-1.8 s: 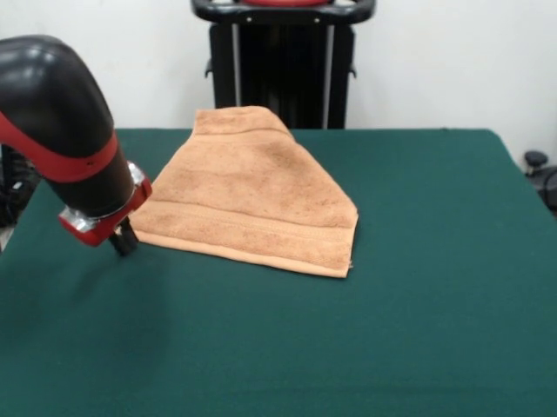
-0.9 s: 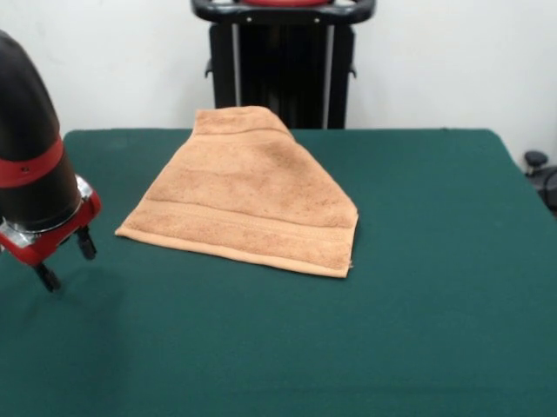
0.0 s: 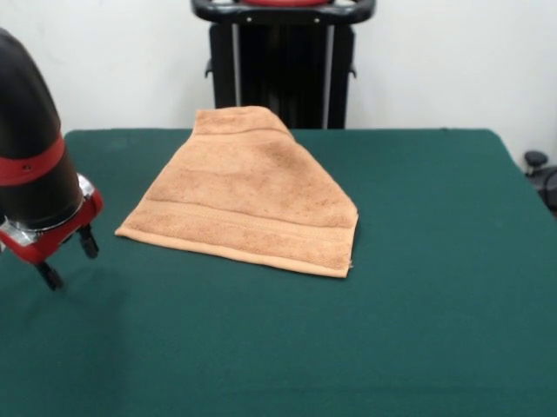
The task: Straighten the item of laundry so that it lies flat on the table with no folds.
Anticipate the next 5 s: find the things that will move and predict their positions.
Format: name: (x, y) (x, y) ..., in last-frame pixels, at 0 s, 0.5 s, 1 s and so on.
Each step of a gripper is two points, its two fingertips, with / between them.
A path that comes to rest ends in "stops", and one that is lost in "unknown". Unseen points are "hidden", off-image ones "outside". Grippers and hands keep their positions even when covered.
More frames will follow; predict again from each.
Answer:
gripper: (93, 259)/(67, 282) (97, 243)/(71, 266) (101, 221)/(76, 242) (118, 216)/(95, 237) (121, 216)/(98, 236) (122, 213)/(100, 233) (131, 209)/(110, 229) (147, 207)/(126, 227) (161, 209)/(141, 229) (160, 206)/(141, 226) (165, 207)/(145, 227)

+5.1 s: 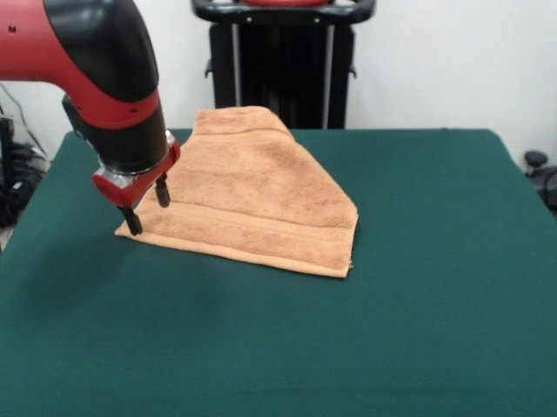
gripper: (166, 207)/(146, 227) (169, 210)/(149, 230) (169, 220)/(149, 240) (162, 225)/(141, 246) (156, 229)/(134, 249) (164, 231)/(143, 252) (162, 233)/(141, 253) (161, 222)/(140, 240) (158, 213)/(137, 230) stops

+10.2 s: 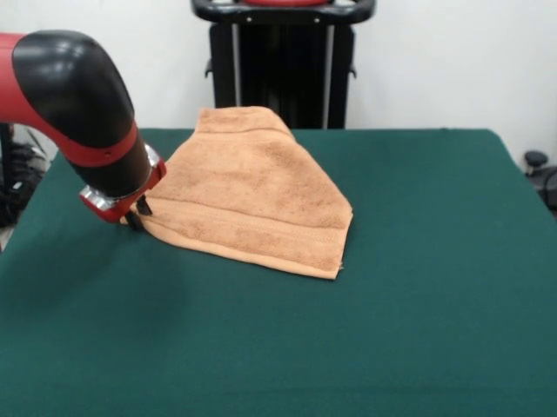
orange towel: (247, 195) (247, 195) (246, 196) (237, 198) (224, 201) (215, 204) (209, 209) (199, 214) (195, 217) stops
gripper: (147, 221)/(147, 221) (147, 221)/(147, 221) (146, 221)/(146, 221) (136, 222)/(136, 222) (120, 219)/(119, 220) (109, 223)/(109, 224) (103, 234)/(103, 234) (89, 243)/(88, 243) (83, 250)/(83, 250) (84, 263)/(84, 264) (85, 270)/(85, 271)

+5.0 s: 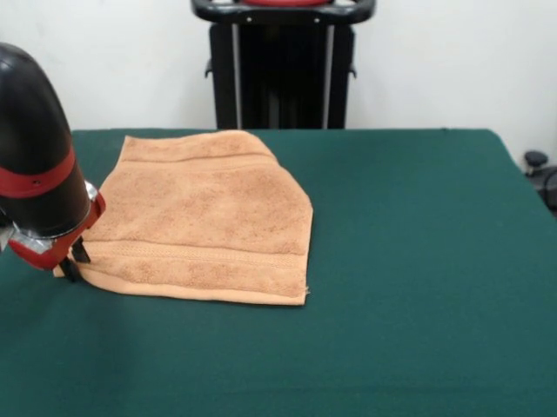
orange towel: (193, 221) (193, 221) (193, 221) (193, 221) (191, 222) (189, 224) (188, 226) (184, 230) (180, 236) (177, 240) (176, 244)
gripper: (85, 271)/(85, 271) (85, 270)/(85, 271) (85, 270)/(85, 271) (84, 270)/(84, 270) (83, 274)/(83, 274) (83, 279)/(83, 280) (83, 280)/(83, 280) (82, 291)/(82, 291) (83, 302)/(83, 302) (82, 311)/(82, 311) (85, 316)/(85, 316)

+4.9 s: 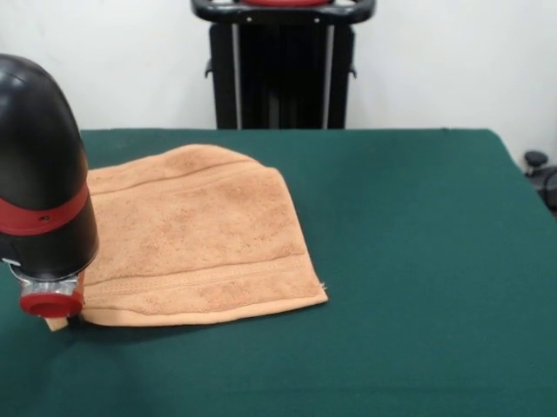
orange towel: (177, 242) (175, 247) (166, 257) (162, 266) (160, 279) (159, 284) stops
gripper: (83, 314)/(83, 315) (88, 318)/(88, 318) (79, 321)/(79, 322) (89, 337)/(89, 337) (96, 324)/(94, 356) (105, 320)/(104, 354) (124, 284)/(123, 314) (126, 256)/(113, 283) (132, 242)/(112, 265) (151, 218)/(129, 237) (181, 181)/(160, 197)

